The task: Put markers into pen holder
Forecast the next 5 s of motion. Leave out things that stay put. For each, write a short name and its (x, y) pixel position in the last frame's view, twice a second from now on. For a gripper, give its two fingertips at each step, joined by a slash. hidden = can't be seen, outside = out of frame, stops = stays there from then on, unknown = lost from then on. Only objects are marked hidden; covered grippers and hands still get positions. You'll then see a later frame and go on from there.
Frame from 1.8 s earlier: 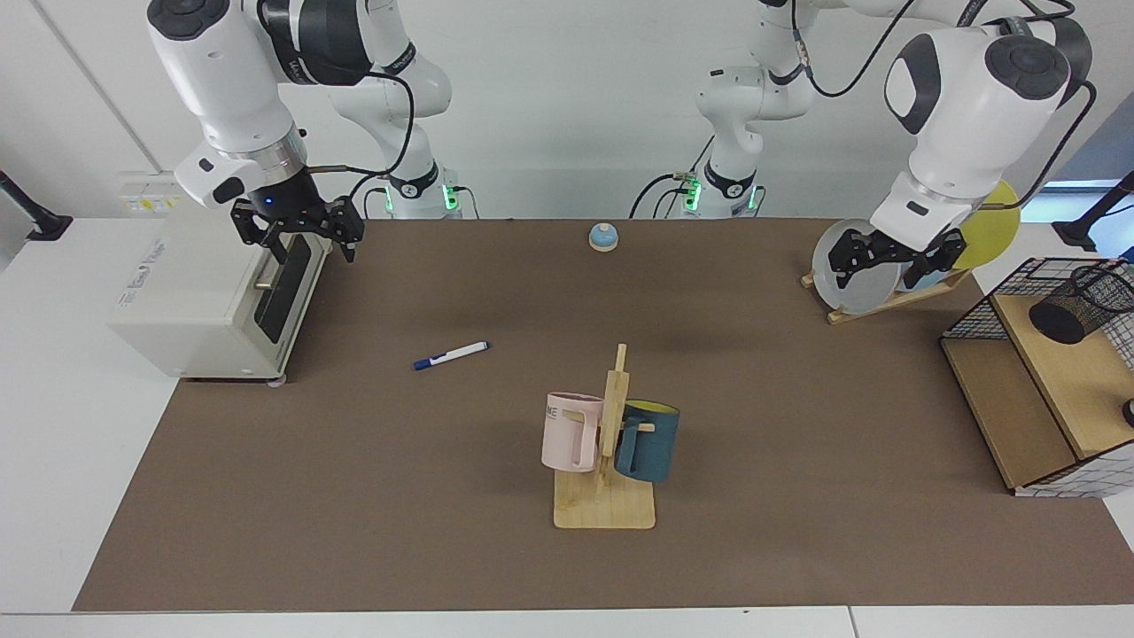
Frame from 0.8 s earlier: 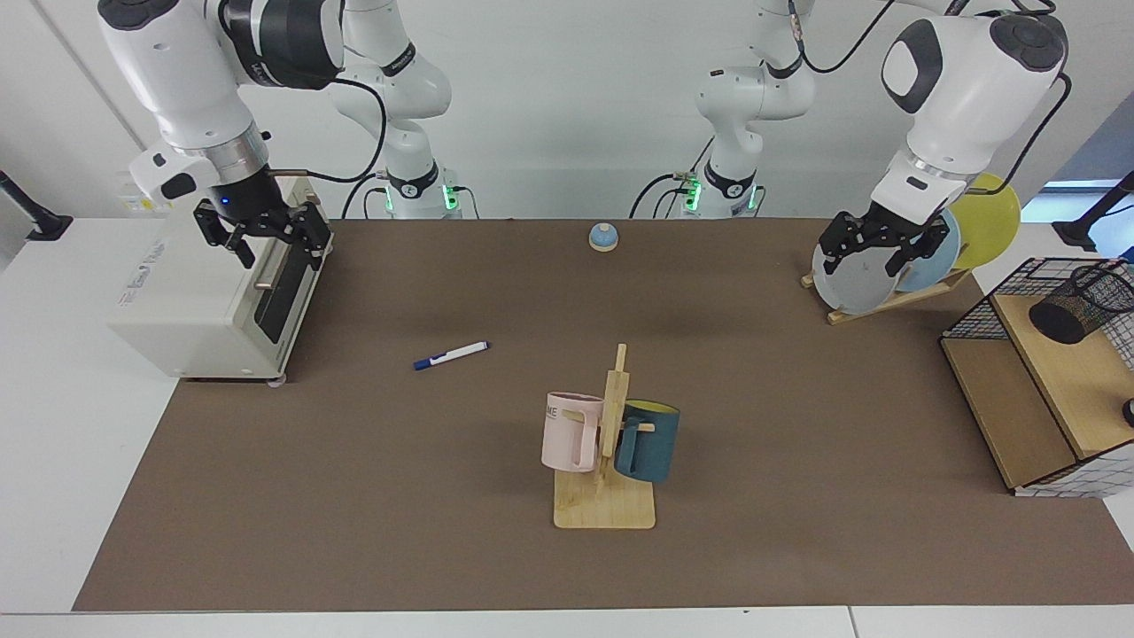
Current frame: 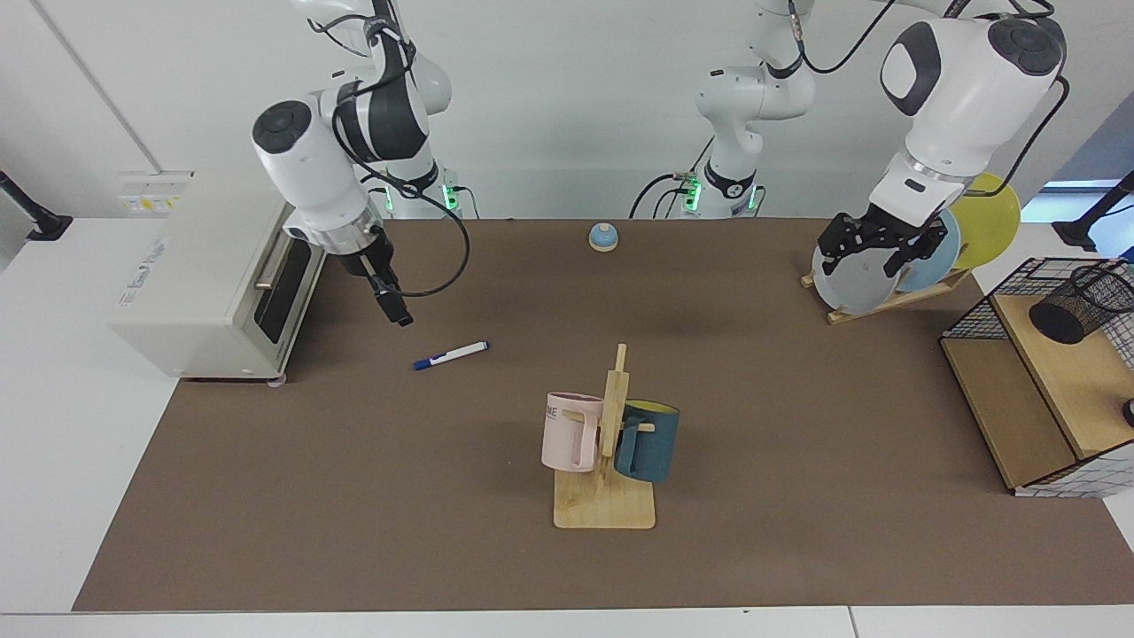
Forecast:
white marker with blue cap: (450, 356) (450, 356) (450, 356) (450, 356) (450, 356) (450, 347) (463, 314) (490, 267) (564, 237) (618, 232) (653, 234)
robot's left gripper: (828, 272)/(886, 274) (828, 272)/(885, 274) (826, 273)/(884, 274) (825, 272)/(882, 274) (824, 271)/(881, 273) (824, 271)/(881, 273) (822, 263)/(881, 274) (811, 249)/(866, 279) (789, 235)/(826, 277) (735, 225)/(751, 267) (688, 219)/(695, 259)
robot's right gripper: (392, 284)/(406, 321) (414, 330)/(424, 368) (421, 345)/(431, 383) (422, 342)/(432, 380) (426, 350)/(433, 375) (430, 355)/(432, 363) (437, 331)/(439, 338) (462, 277)/(464, 284) (535, 248)/(536, 256) (591, 242)/(591, 250) (625, 245)/(624, 253)

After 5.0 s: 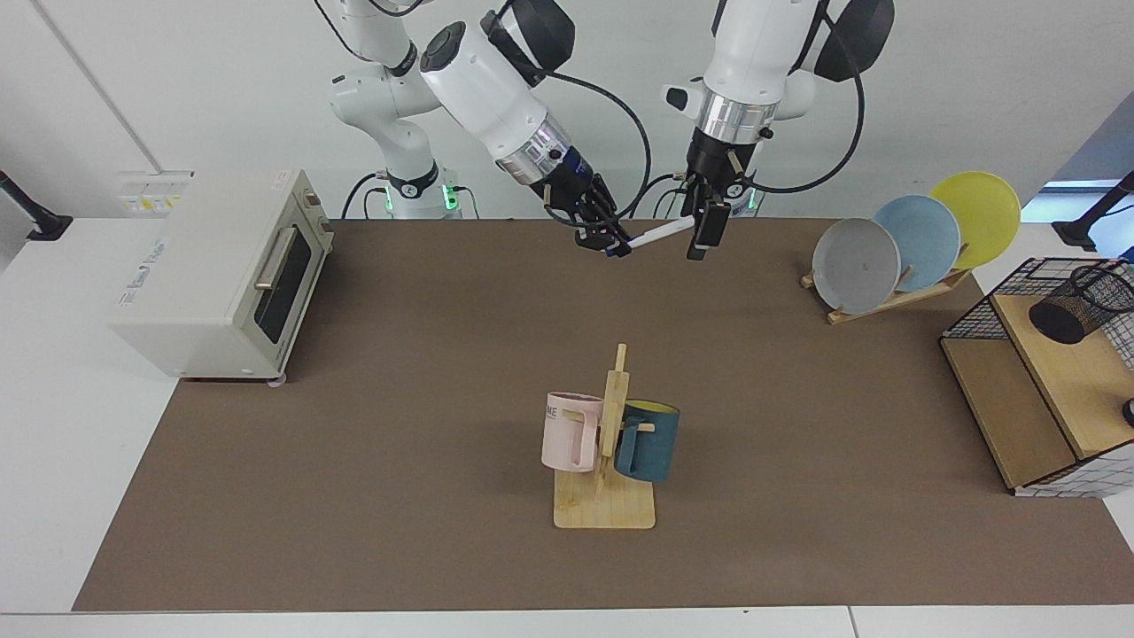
white marker with blue cap: (654, 234) (657, 237) (669, 236) (790, 259) (917, 278) (1025, 266) (1121, 257) (1128, 260) (1108, 274) (1079, 285) (1077, 287)
robot's left gripper: (687, 219)/(694, 258) (666, 228)/(668, 247) (672, 237)/(673, 244) (783, 263)/(788, 271) (929, 263)/(938, 270) (1063, 241)/(1075, 247) outside outside outside (1108, 224)/outside (1029, 260)/(1090, 295)
robot's right gripper: (625, 245)/(625, 253) (633, 248)/(633, 255) (630, 244)/(629, 262) (487, 245)/(509, 277) (362, 267)/(422, 272) (309, 269)/(373, 269) (303, 268)/(366, 271) (273, 267)/(334, 275) stops

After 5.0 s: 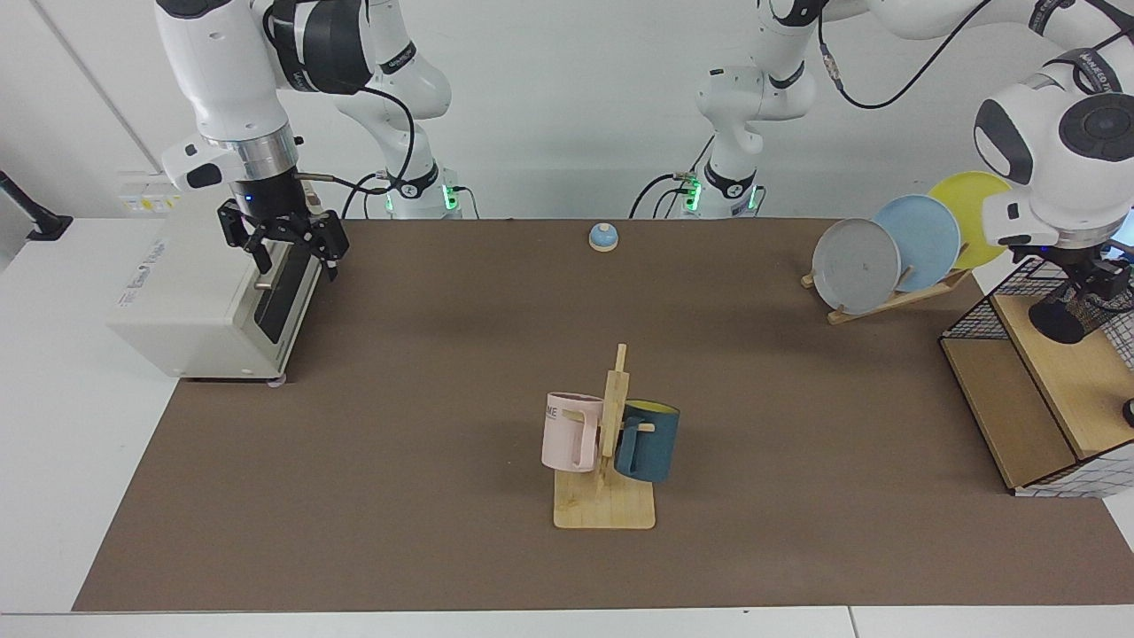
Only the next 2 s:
robot's left gripper: (1026, 261)/(1087, 296) (917, 293)/(980, 317) (825, 297)/(885, 308) (848, 250)/(908, 256) (860, 254)/(921, 259)
robot's right gripper: (269, 271)/(331, 278) (300, 256)/(358, 261) (307, 244)/(364, 249) (302, 247)/(362, 246) (296, 247)/(355, 247)

